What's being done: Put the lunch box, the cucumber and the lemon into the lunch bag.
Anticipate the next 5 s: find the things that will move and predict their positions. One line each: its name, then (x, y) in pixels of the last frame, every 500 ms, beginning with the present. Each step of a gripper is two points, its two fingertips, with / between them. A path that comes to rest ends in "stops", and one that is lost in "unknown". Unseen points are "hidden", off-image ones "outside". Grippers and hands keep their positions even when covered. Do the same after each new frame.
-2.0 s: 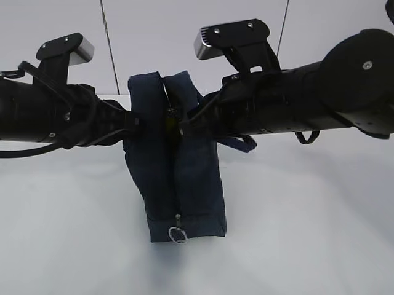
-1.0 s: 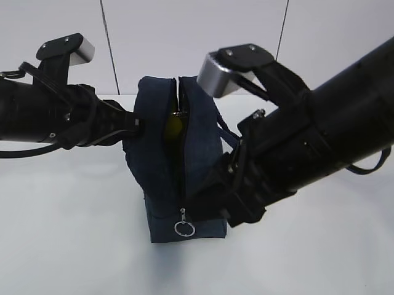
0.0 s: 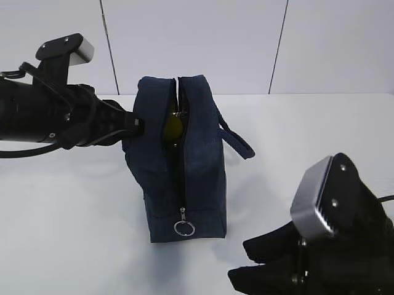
robot's right gripper: (231, 279)/(244, 252) outside/(225, 274) (199, 263)/(208, 238) (195, 242)/(204, 219) (195, 252)/(205, 230) (186, 242)/(196, 224) (182, 238)/(189, 223) (180, 232)/(187, 221) (179, 229)/(186, 219) (183, 227)/(191, 218) (189, 222)/(189, 222)

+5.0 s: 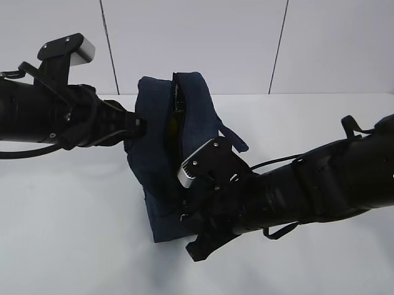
robot's right gripper: (189, 222)/(189, 222) (185, 225)/(188, 221) (181, 228)/(185, 223) (175, 231)/(180, 227) (175, 226)/(178, 223) (182, 225)/(182, 224) (185, 224)/(185, 224) (193, 228)/(193, 227) (193, 226)/(194, 226) (194, 221)/(195, 221) (197, 207)/(198, 207)

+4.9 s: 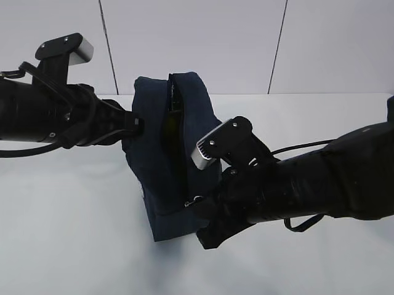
robot's left gripper: (156, 129)/(156, 129) (156, 129)/(156, 129) (156, 129)/(156, 129) (156, 130)/(157, 130) (157, 130)/(157, 130) (157, 130)/(157, 130) (157, 129)/(158, 129) (164, 131)/(165, 131) (160, 116)/(181, 121) (125, 146)/(143, 157) (138, 177)/(153, 195)
robot's right gripper: (198, 208)/(198, 208) (190, 205)/(191, 204) (189, 199)/(189, 199) (188, 193)/(188, 193) (184, 192)/(184, 192) (176, 168)/(176, 167) (172, 148)/(172, 148) (172, 147)/(173, 146) (172, 146)/(173, 145) (170, 147)/(171, 146) (161, 153)/(161, 152)

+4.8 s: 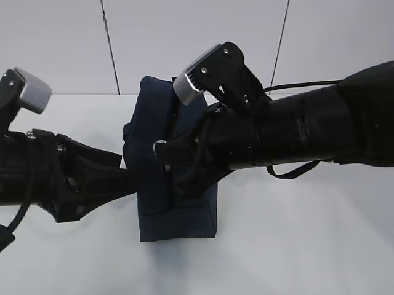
dark blue lunch bag: (173, 160) (171, 163) (168, 166) (166, 169) stops
robot's left gripper: (135, 167)/(151, 182) (123, 171)/(139, 187) (124, 165)/(138, 181) (137, 180)/(138, 180) stops
robot's right gripper: (163, 151)/(164, 151) (157, 155)/(157, 155) (151, 159)/(152, 159) (152, 163)/(152, 163) (159, 138)/(160, 138) (164, 127)/(164, 126) (161, 120)/(161, 119) (158, 124)/(159, 123) (165, 142)/(165, 142) (167, 130)/(167, 130) (166, 132)/(167, 132)

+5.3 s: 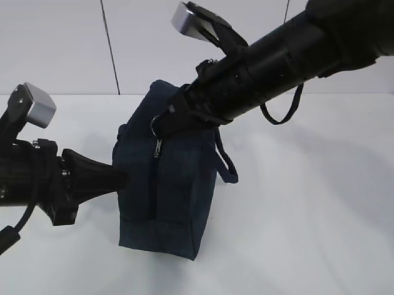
dark blue lunch bag: (166, 169) (167, 168) (166, 168) (166, 168) (166, 168) (166, 170) (166, 172) (166, 175) (158, 168) (133, 142) (105, 130)
robot's left gripper: (137, 180)/(137, 180) (137, 180)/(137, 180) (137, 179)/(137, 180) (137, 179)/(137, 180) (137, 179)/(137, 180) (137, 180)/(137, 180) (136, 180)/(136, 180) (128, 180)/(128, 180) (98, 170)/(98, 170) (79, 114)/(79, 114) (60, 91)/(60, 91)
robot's right gripper: (167, 127)/(167, 127) (185, 116)/(185, 116) (180, 98)/(181, 98) (190, 85)/(190, 85) (190, 74)/(190, 74) (203, 72)/(204, 72) (203, 90)/(203, 90) (214, 113)/(214, 113) (227, 108)/(228, 108) (213, 103)/(213, 103) (182, 115)/(182, 115)

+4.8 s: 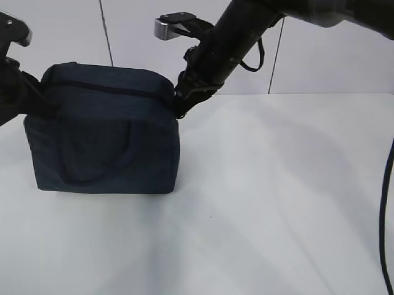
dark blue lunch bag: (104, 129) (108, 132) (112, 135) stops
robot's left gripper: (65, 92)/(65, 92) (53, 89)/(62, 93) (35, 67)/(69, 79) (63, 43)/(92, 44) (84, 46)/(107, 53) (13, 44)/(38, 49) outside outside outside stops
robot's right gripper: (185, 110)/(185, 110) (187, 104)/(187, 104) (184, 99)/(202, 88) (210, 72)/(232, 63) (240, 61)/(264, 53) (276, 69)/(303, 58) (312, 103)/(342, 88) (374, 160)/outside outside outside outside

